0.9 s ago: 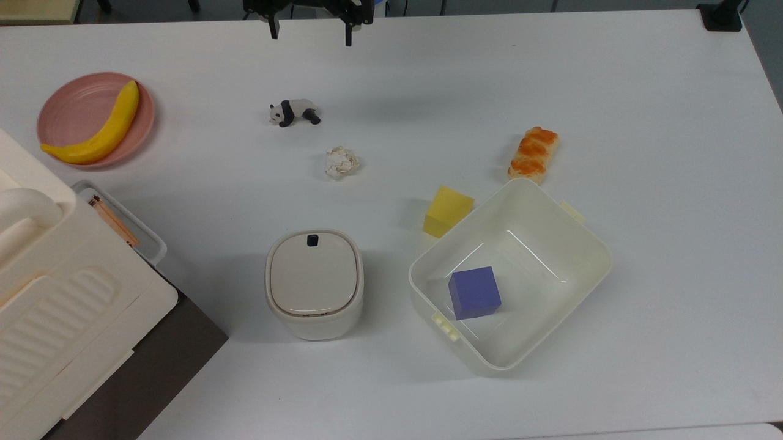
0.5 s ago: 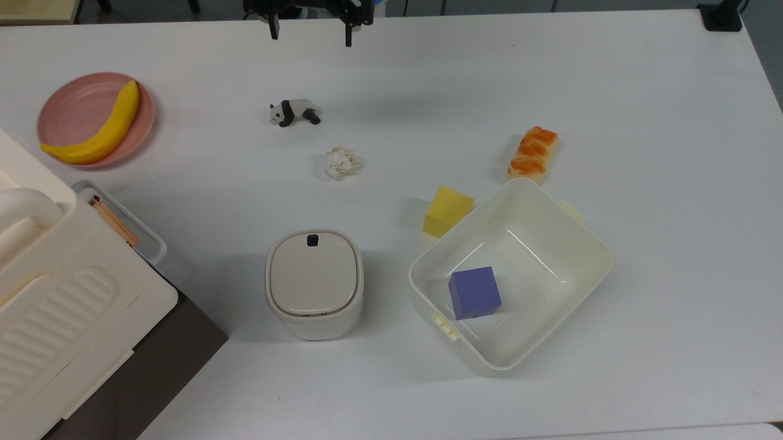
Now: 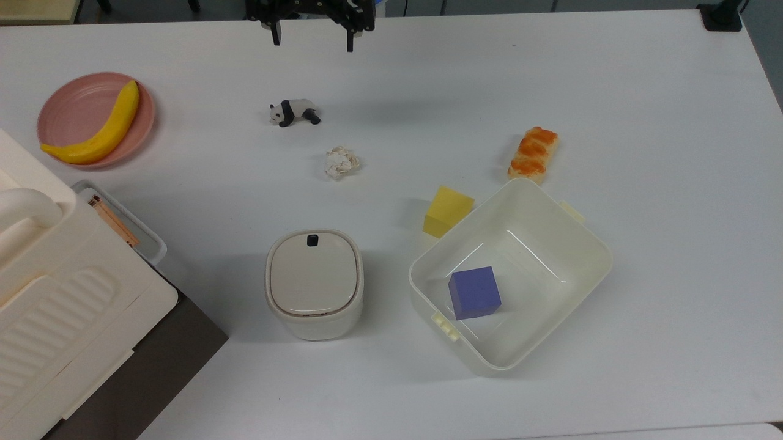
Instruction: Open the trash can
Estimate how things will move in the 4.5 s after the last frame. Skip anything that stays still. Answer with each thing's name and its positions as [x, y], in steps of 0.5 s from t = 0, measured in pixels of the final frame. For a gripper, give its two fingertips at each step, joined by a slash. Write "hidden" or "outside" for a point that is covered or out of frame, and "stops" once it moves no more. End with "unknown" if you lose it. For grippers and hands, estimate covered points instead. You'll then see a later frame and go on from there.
white trash can lid: [313, 274] [313, 274] [313, 274] [313, 274] [313, 274] [313, 274] [312, 281] [310, 294] stops
gripper: [284, 45]/[349, 50] [289, 50]/[353, 55] [309, 61]/[339, 63] [324, 78]/[325, 78] [319, 159]/[319, 159] [316, 242]/[317, 242] [316, 256]/[316, 256] [314, 172]/[314, 172] [311, 82]/[317, 82] [277, 62]/[337, 62]

